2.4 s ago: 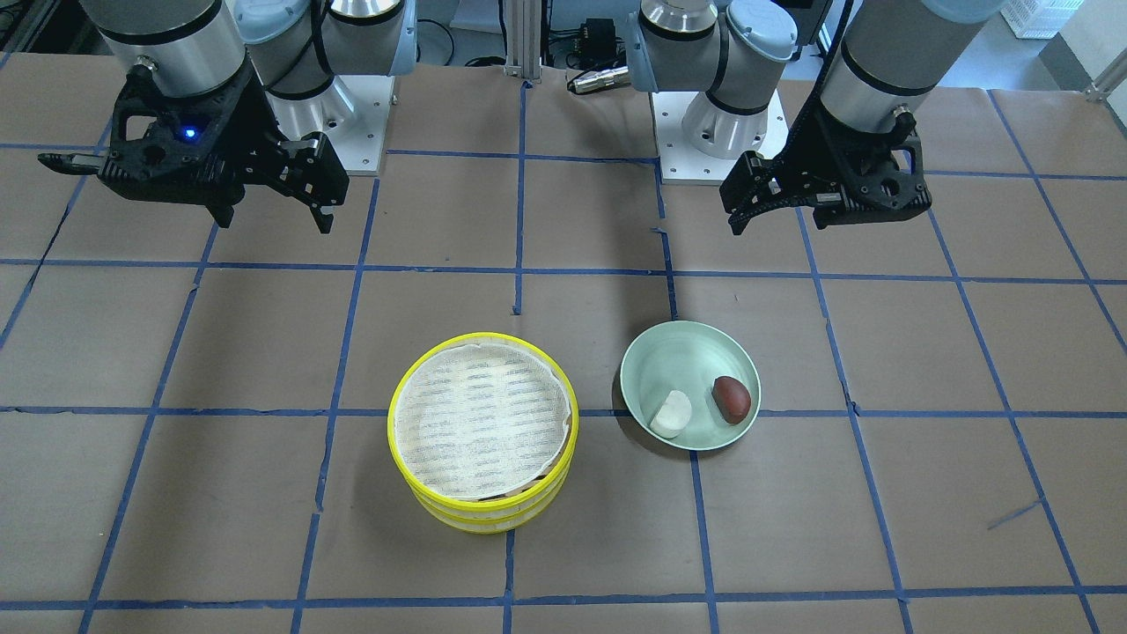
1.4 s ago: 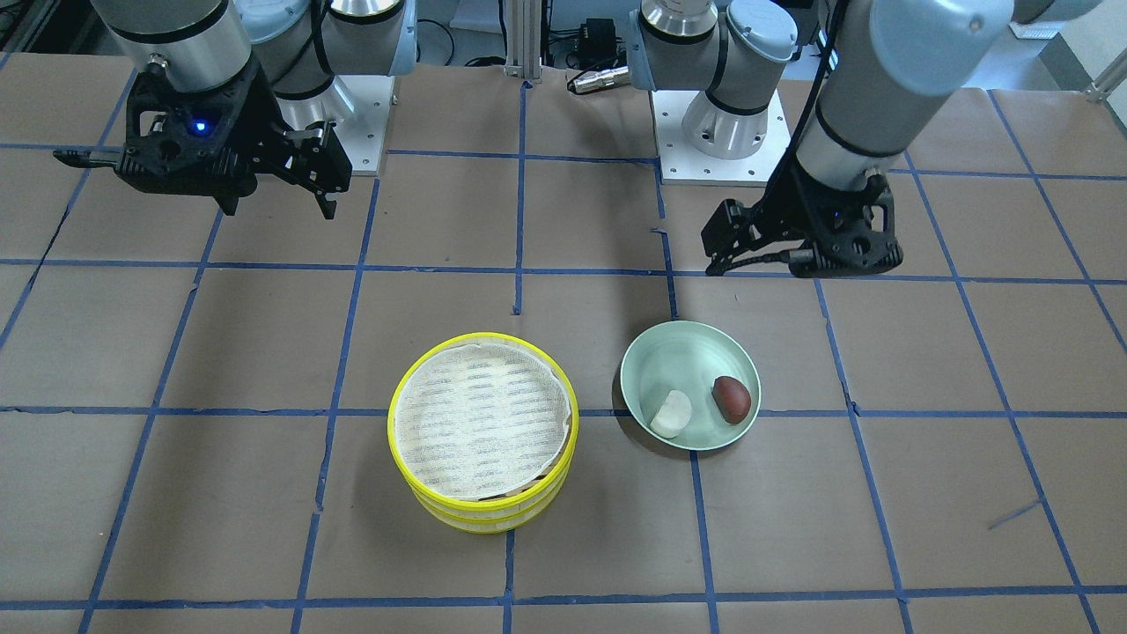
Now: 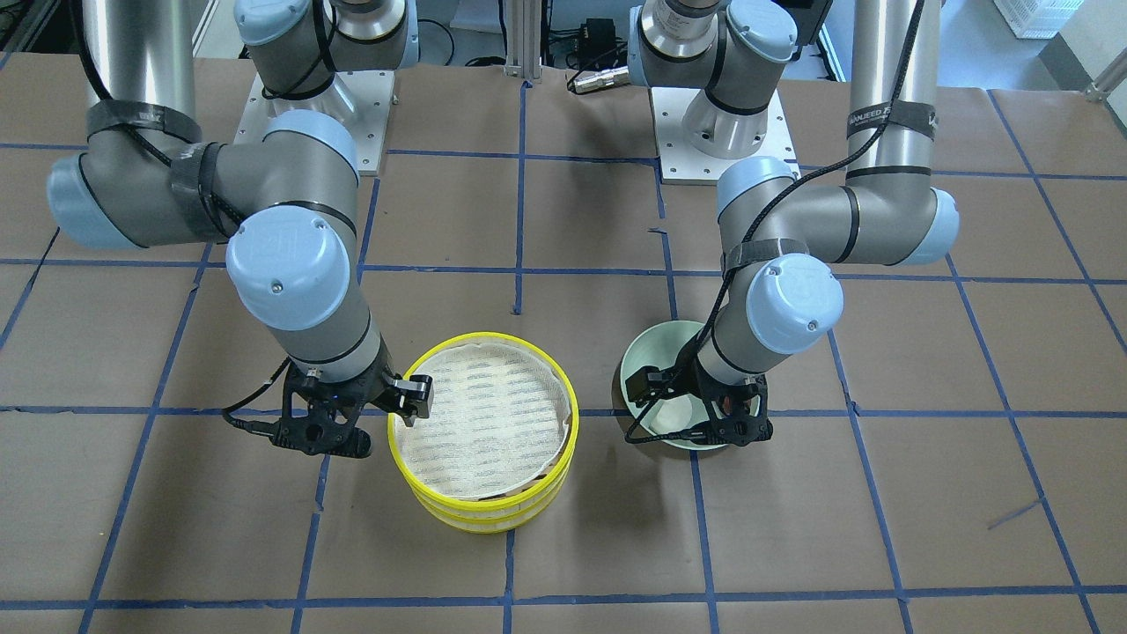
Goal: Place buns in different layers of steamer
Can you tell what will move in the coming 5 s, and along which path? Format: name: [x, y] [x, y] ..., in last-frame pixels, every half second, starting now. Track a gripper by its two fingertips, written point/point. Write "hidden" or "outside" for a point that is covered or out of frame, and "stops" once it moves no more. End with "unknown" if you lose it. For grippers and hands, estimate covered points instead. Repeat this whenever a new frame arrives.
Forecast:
yellow steamer layer with white liner: [482, 426] [471, 423] [459, 420] [425, 418] [331, 418] [245, 419] [232, 423] [232, 422] [231, 421] [325, 426] [387, 429]
white bun: hidden hidden hidden hidden hidden [553, 419] [536, 423] [491, 444] [446, 465] hidden hidden
robot's left gripper: [698, 396]/[639, 401] [690, 404]/[638, 408] [674, 412]/[650, 414] [672, 410]/[666, 411] [631, 396]/[626, 397] [549, 408]/[544, 409] [522, 422]/[497, 426] [564, 417]/[498, 422] [665, 409]/[594, 404] [741, 371]/[666, 370] [763, 332]/[684, 331]
robot's right gripper: [407, 414]/[351, 407] [403, 421]/[369, 416] [388, 415]/[381, 414] [326, 402]/[318, 401] [179, 412]/[170, 411] [149, 416]/[140, 416] [134, 419]/[125, 419] [134, 417]/[126, 417] [135, 416]/[127, 416] [221, 407]/[213, 405] [351, 412]/[344, 411]

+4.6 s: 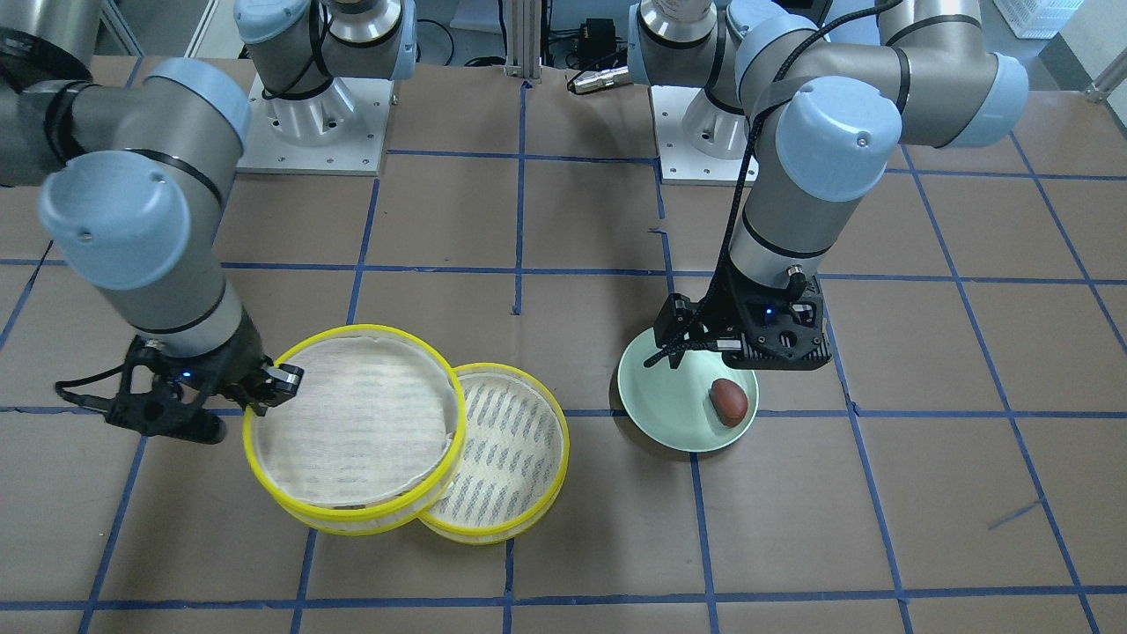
yellow steamer layer with white liner: [354, 428] [399, 429] [443, 431] [475, 432] stops
robot's left gripper: [749, 364]/[674, 363] [765, 322]/[686, 321] [759, 324]/[684, 323] [762, 346]/[693, 345] [762, 363]/[696, 364] [761, 366]/[695, 367] [760, 369]/[694, 369] [761, 371]/[695, 371] [750, 384]/[688, 385] [743, 391]/[685, 392] [730, 389]/[695, 390]
robot's right gripper: [261, 406]/[253, 404] [370, 413]/[363, 411] [389, 413]/[383, 411] [391, 408]/[384, 406] [391, 406]/[384, 405] [400, 409]/[375, 402] [382, 388]/[314, 375] [292, 324]/[207, 312] [287, 308]/[202, 297] [297, 311]/[213, 301] [301, 315]/[214, 306]

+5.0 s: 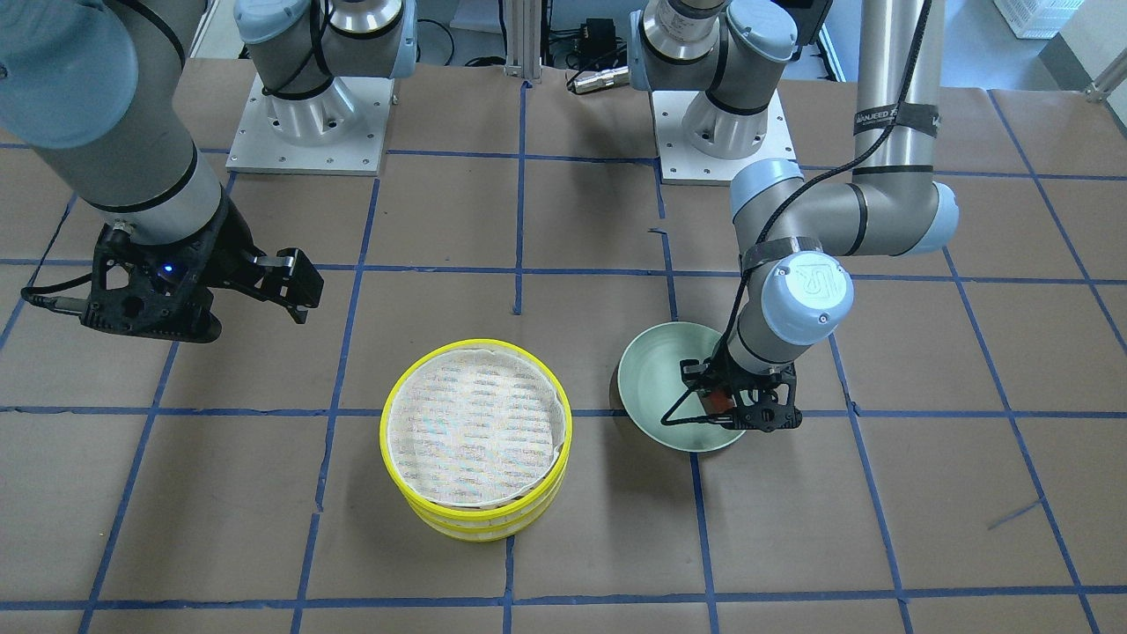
brown bun: [720, 400] [733, 401] [706, 397] [617, 399] [458, 415] [444, 410] stops
robot's left gripper: [729, 390]/[698, 391] [745, 395]/[739, 396] [666, 378]/[659, 379] [496, 386]/[487, 387] [503, 380]/[451, 380] [644, 358]/[563, 350] [742, 269]/[650, 264] [755, 238]/[659, 236] [714, 210]/[619, 201] [707, 233]/[620, 223] [710, 243]/[624, 228]
robot's right gripper: [301, 315]/[214, 306] [301, 317]/[213, 308] [302, 317]/[214, 308] [298, 316]/[208, 307] [292, 308]/[201, 299] [288, 304]/[196, 294] [286, 303]/[194, 294] [286, 304]/[194, 295] stops

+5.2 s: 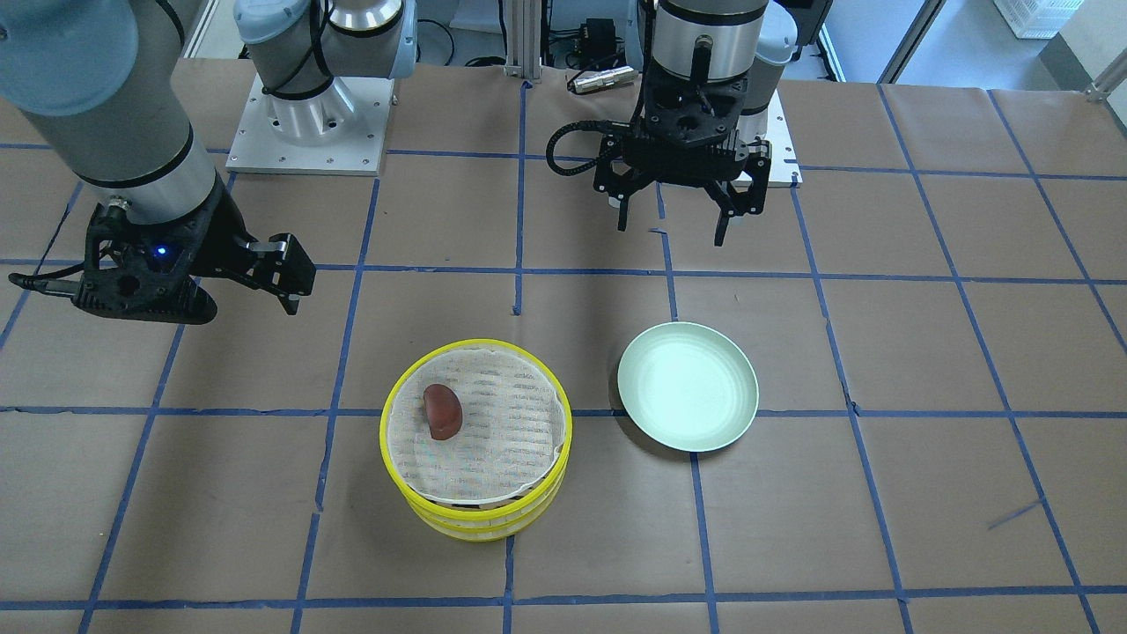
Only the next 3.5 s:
robot's left gripper: [707, 234]/[620, 219] [708, 224]/[621, 207] [712, 219]/[626, 203] [731, 195]/[647, 184] [763, 196]/[679, 189] [791, 194]/[706, 191] [796, 195]/[710, 193] [799, 203]/[712, 201]
robot's right gripper: [290, 305]/[198, 299] [274, 306]/[182, 303] [269, 306]/[176, 303] [278, 313]/[189, 311] [281, 325]/[193, 322] [283, 325]/[195, 322] [281, 322]/[192, 319] [294, 287]/[203, 282]

